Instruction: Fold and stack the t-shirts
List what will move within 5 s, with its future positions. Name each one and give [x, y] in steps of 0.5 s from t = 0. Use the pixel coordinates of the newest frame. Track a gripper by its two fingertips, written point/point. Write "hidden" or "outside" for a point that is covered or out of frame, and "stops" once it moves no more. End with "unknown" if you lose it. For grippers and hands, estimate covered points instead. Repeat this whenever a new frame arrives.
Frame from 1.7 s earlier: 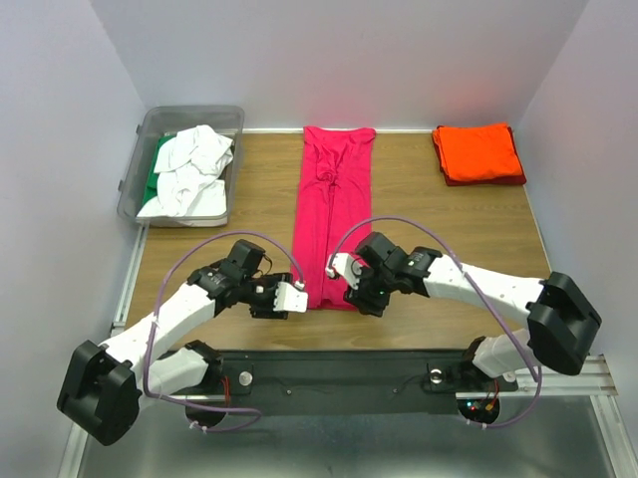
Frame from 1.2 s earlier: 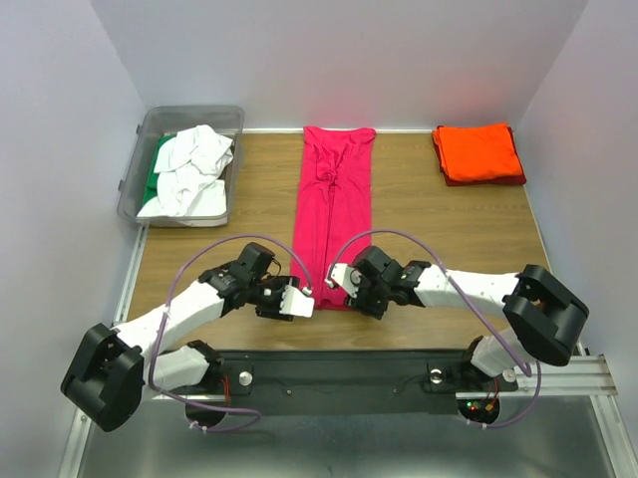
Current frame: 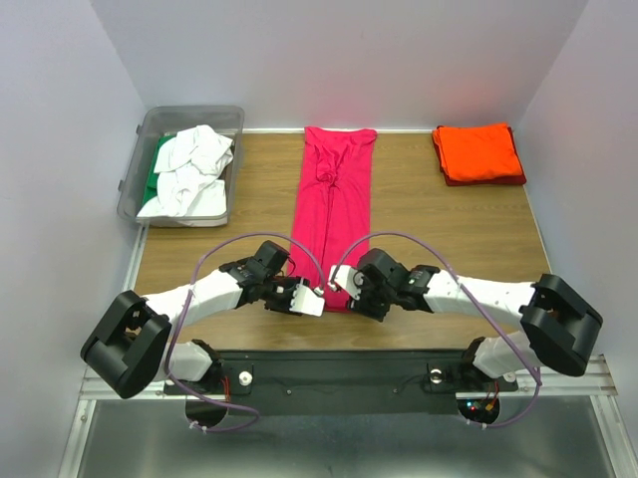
pink t-shirt: [332, 218] [332, 217] [332, 216] [335, 215] [338, 210] [337, 201] [337, 195] stops
robot's left gripper: [296, 293]/[293, 306] [297, 294]/[293, 307] [293, 303]/[293, 303] [296, 296]/[296, 296] [304, 278]/[304, 278] [303, 220]/[303, 220] [307, 196]/[307, 196] [299, 172]/[302, 193] [297, 236]/[297, 256] [302, 235]/[301, 252] [301, 246]/[301, 246]
robot's right gripper: [362, 313]/[365, 298] [354, 310]/[354, 306] [359, 304]/[359, 304] [367, 301]/[367, 301] [374, 280]/[374, 280] [371, 235]/[371, 235] [372, 207]/[372, 207] [378, 200]/[385, 186] [365, 243]/[370, 233] [365, 258]/[369, 248] [369, 247]/[369, 247]

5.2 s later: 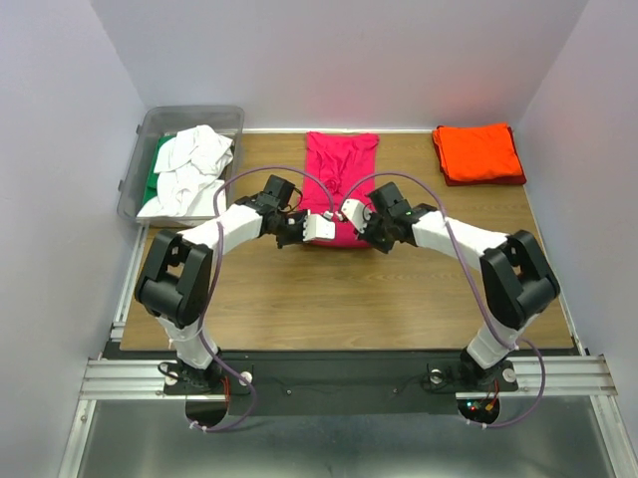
pink t-shirt: [339, 190] [342, 222] [349, 267] [347, 261] [346, 255] [342, 278] [339, 294] [339, 294] [339, 294] [337, 290] [336, 287]
robot's left gripper: [303, 240]/[303, 240] [311, 260]/[311, 260] [314, 303]/[314, 303] [308, 258]/[308, 258] [308, 234]/[308, 234] [303, 265]/[303, 265] [312, 251]/[313, 263] [333, 262]/[333, 274] [336, 270]/[336, 270] [338, 256]/[338, 256] [331, 249]/[331, 249]
robot's right gripper: [373, 244]/[373, 244] [387, 251]/[387, 251] [401, 288]/[401, 288] [390, 253]/[390, 253] [379, 234]/[379, 234] [379, 271]/[379, 271] [360, 242]/[364, 237] [341, 251]/[343, 250] [338, 263]/[339, 262] stops

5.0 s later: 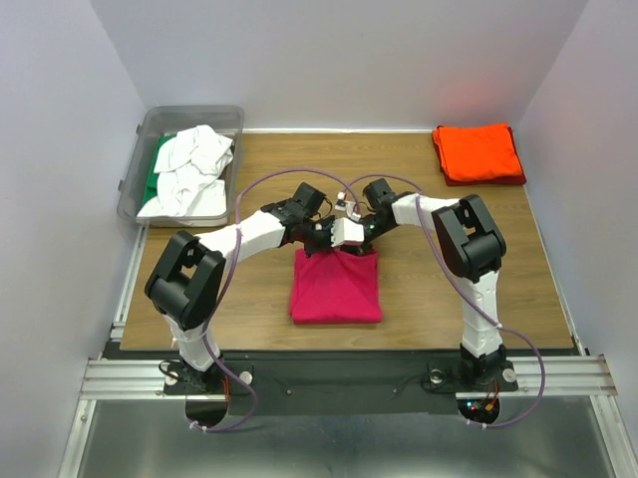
pink t-shirt: [336, 287] [336, 287] [336, 287] [336, 287] [336, 287] [336, 286] [337, 285] [336, 283] [336, 262] [341, 248] [343, 242]
robot's left gripper: [331, 250]/[331, 250] [328, 239]/[328, 247] [310, 235]/[311, 246] [333, 294]/[331, 306] [337, 296]/[335, 307] [333, 303]/[332, 308] [331, 304]/[329, 310] [307, 248]/[308, 256] [301, 234]/[302, 235] [310, 196]/[314, 200] [327, 234]/[330, 234]
robot's right gripper: [339, 266]/[339, 266] [355, 223]/[363, 218] [369, 249]/[376, 245] [370, 256]/[376, 252] [371, 264]/[374, 262] [371, 254]/[371, 254] [371, 255]/[371, 255] [371, 251]/[371, 251] [376, 234]/[376, 234] [361, 198]/[367, 197] [357, 233]/[359, 233]

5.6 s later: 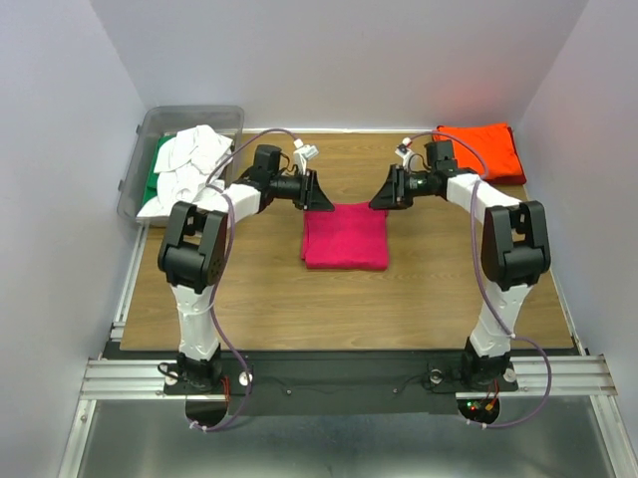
pink t-shirt: [345, 236] [342, 234] [341, 234] [339, 235] [338, 235] [339, 235] [339, 235] [344, 234] [351, 238] [365, 227] [405, 186]
robot's left gripper: [333, 207]/[335, 209] [332, 245]/[334, 245] [338, 247]/[340, 250] [318, 260]/[320, 260] [333, 229]/[337, 240] [371, 267]/[371, 283] [370, 267]/[370, 267] [380, 247]/[380, 247] [390, 245]/[390, 245] [379, 236]/[382, 244] [328, 213]/[340, 236]
robot's right gripper: [368, 206]/[372, 208] [358, 248]/[361, 250] [348, 237]/[351, 238] [357, 266]/[359, 267] [380, 224]/[390, 226] [395, 236]/[413, 245] [392, 240]/[409, 254] [379, 225]/[393, 242] [375, 220]/[383, 233] [383, 212]/[383, 212] [424, 148]/[424, 148]

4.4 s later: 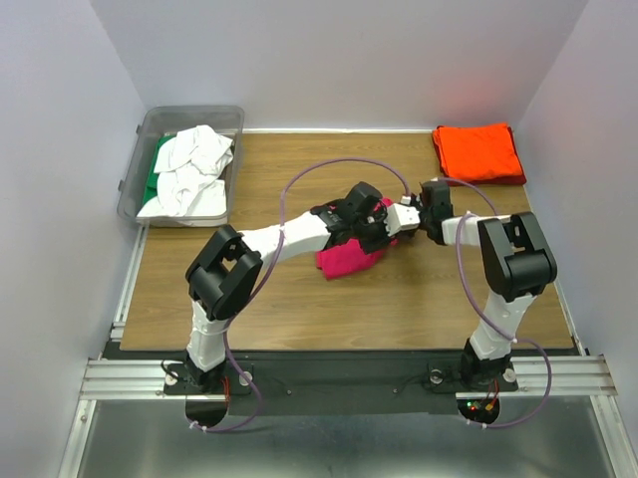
pink t-shirt: [354, 238] [400, 192] [427, 161] [446, 145] [452, 135] [458, 134] [468, 143] [474, 147] stops
robot's left gripper: [385, 239]/[387, 246] [331, 209]/[342, 232] [319, 221]/[331, 243] [319, 221]/[332, 243] [319, 221]/[332, 244] [319, 222]/[331, 245] [319, 225]/[332, 251] [320, 227]/[334, 252] [317, 222]/[332, 247] [314, 217]/[329, 240] [313, 214]/[329, 236]
robot's right gripper: [381, 221]/[381, 221] [416, 152]/[416, 152] [439, 129]/[439, 129] [457, 111]/[457, 111] [461, 100]/[461, 100] [474, 100]/[474, 100] [490, 108]/[490, 108] [501, 127]/[501, 127] [509, 121]/[527, 114] [518, 88]/[521, 89] [500, 113]/[500, 113]

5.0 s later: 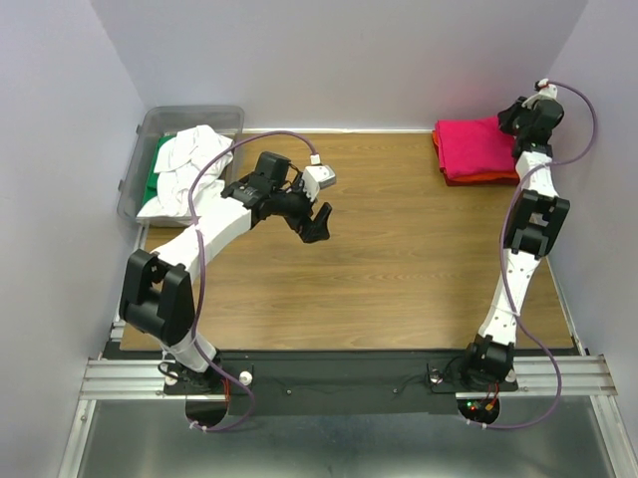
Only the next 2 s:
robot's left gripper: [314, 214]/[329, 236] [315, 209]/[330, 230] [312, 208]/[328, 228] [280, 185]/[301, 199] [262, 197]/[286, 212]
robot's right gripper: [501, 113]/[501, 113] [503, 128]/[503, 128] [499, 125]/[521, 131] [513, 64]/[544, 67] [437, 176]/[465, 171]

